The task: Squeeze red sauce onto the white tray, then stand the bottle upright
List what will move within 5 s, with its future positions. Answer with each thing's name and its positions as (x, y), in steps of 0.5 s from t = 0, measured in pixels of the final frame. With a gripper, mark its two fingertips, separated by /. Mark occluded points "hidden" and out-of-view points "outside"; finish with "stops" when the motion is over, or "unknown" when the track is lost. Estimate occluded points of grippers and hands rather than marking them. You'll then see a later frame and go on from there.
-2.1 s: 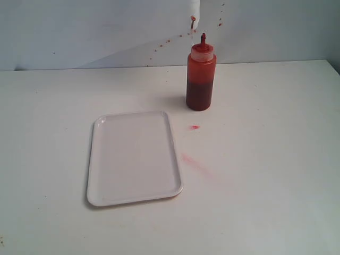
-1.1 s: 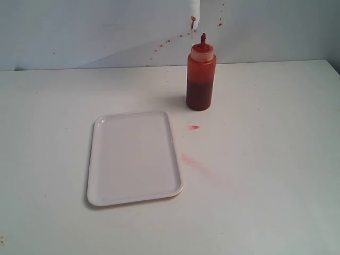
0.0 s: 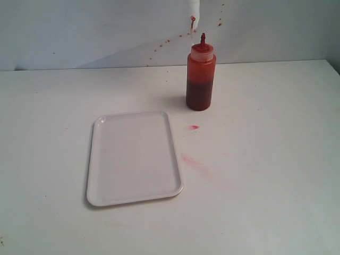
red sauce squeeze bottle: (201, 78) (201, 78) (201, 78) (201, 78) (201, 77) (200, 77) (197, 75) (192, 72) stops
robot's left gripper: outside (100, 51)/(100, 51) (177, 85)/(178, 87) (172, 87)/(195, 96) (176, 84)/(205, 98) (186, 86)/(214, 99) (183, 88)/(211, 103) (182, 91)/(201, 97) (179, 90)/(198, 96) (178, 91)/(197, 99) (178, 91)/(197, 99)

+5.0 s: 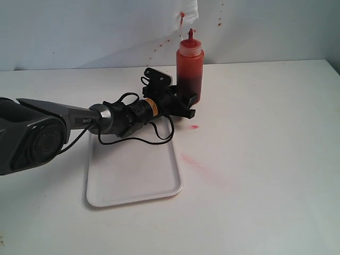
red sauce squeeze bottle: (190, 72) (190, 72) (194, 66) stops
robot's left gripper: (178, 91)/(197, 99) (179, 90)/(197, 99) (180, 92)/(188, 97) (178, 94)/(185, 100) (156, 87)/(161, 93) (160, 87)/(166, 96) (154, 72)/(167, 85) (147, 66)/(148, 67) (151, 71)/(151, 71) (162, 64)/(178, 78) (176, 65)/(193, 80)

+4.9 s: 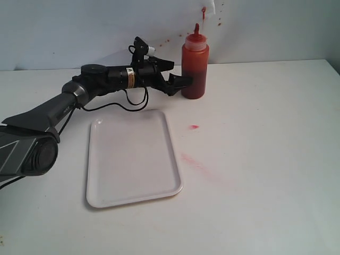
red sauce squeeze bottle: (194, 66) (194, 66) (194, 66) (195, 66) (195, 66) (195, 66) (195, 66) (195, 66) (192, 63) (187, 58) (182, 54)
robot's left gripper: (174, 65)/(191, 80) (178, 68)/(193, 89) (179, 67)/(194, 89) (150, 54)/(159, 70) (140, 48)/(150, 62) (140, 47)/(150, 62) (139, 43)/(150, 55) (138, 43)/(149, 56) (137, 53)/(149, 69) (138, 54)/(149, 70) (156, 63)/(164, 81)
robot's right gripper: outside outside outside outside outside outside (322, 36)/(322, 36) (196, 66)/(220, 54) (182, 63)/(201, 54) (178, 58)/(196, 51) (166, 51)/(185, 42)

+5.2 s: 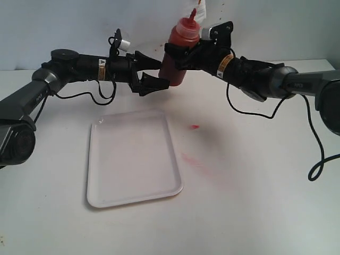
red sauce squeeze bottle: (180, 52) (181, 52) (178, 50) (171, 49) (151, 47) (106, 24) (79, 4) (57, 1) (83, 1) (121, 1) (149, 6)
robot's left gripper: (161, 65)/(169, 84) (172, 63)/(183, 83) (172, 62)/(184, 82) (177, 67)/(184, 81) (154, 61)/(161, 74) (111, 38)/(119, 48) (88, 9)/(97, 18) (71, 7)/(81, 18) (63, 23)/(72, 35) (110, 16)/(125, 25) (147, 10)/(165, 20)
robot's right gripper: (169, 45)/(187, 38) (165, 50)/(180, 41) (163, 49)/(177, 41) (165, 48)/(178, 40) (165, 45)/(179, 35) (194, 65)/(203, 53) (206, 73)/(211, 66) (209, 69)/(209, 69) (208, 53)/(208, 53) stops

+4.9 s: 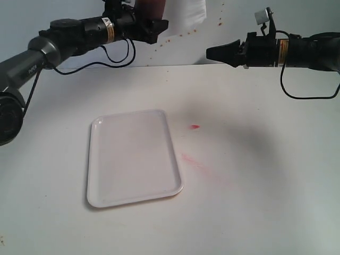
red sauce squeeze bottle: (152, 1) (139, 26) (118, 55) (87, 88) (88, 104) (88, 107) (92, 106) (96, 107) stops
robot's left gripper: (148, 12)/(165, 22) (128, 33)/(147, 49) (85, 58)/(100, 84) (51, 80)/(54, 112) (64, 77)/(53, 108) (69, 70)/(51, 98) (77, 68)/(57, 93) (84, 68)/(65, 93) (85, 68)/(65, 92) (86, 66)/(64, 89) (91, 67)/(68, 88)
robot's right gripper: (208, 52)/(208, 52) (208, 52)/(208, 52) (208, 52)/(208, 52) (208, 44)/(208, 44) (176, 45)/(176, 45) (125, 81)/(138, 56) (85, 114)/(103, 85) (78, 117)/(92, 97) (78, 117)/(92, 97) (74, 123)/(95, 95) (75, 123)/(96, 94)

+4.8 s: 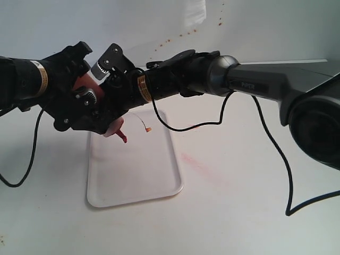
robot's left gripper: (89, 66)/(66, 88) (91, 67)/(69, 88) (91, 67)/(69, 88) (92, 67)/(69, 88) (93, 67)/(69, 87) (93, 67)/(69, 87) (93, 67)/(69, 87) (94, 67)/(70, 87) (94, 67)/(70, 87) (94, 66)/(69, 85) (87, 63)/(61, 80)
robot's right gripper: (74, 124)/(95, 95) (79, 116)/(93, 97) (79, 116)/(93, 97) (77, 119)/(96, 94) (76, 120)/(98, 92) (79, 116)/(93, 97) (79, 116)/(93, 97) (76, 121)/(98, 94) (82, 116)/(96, 98) (82, 115)/(95, 96) (78, 121)/(97, 92)

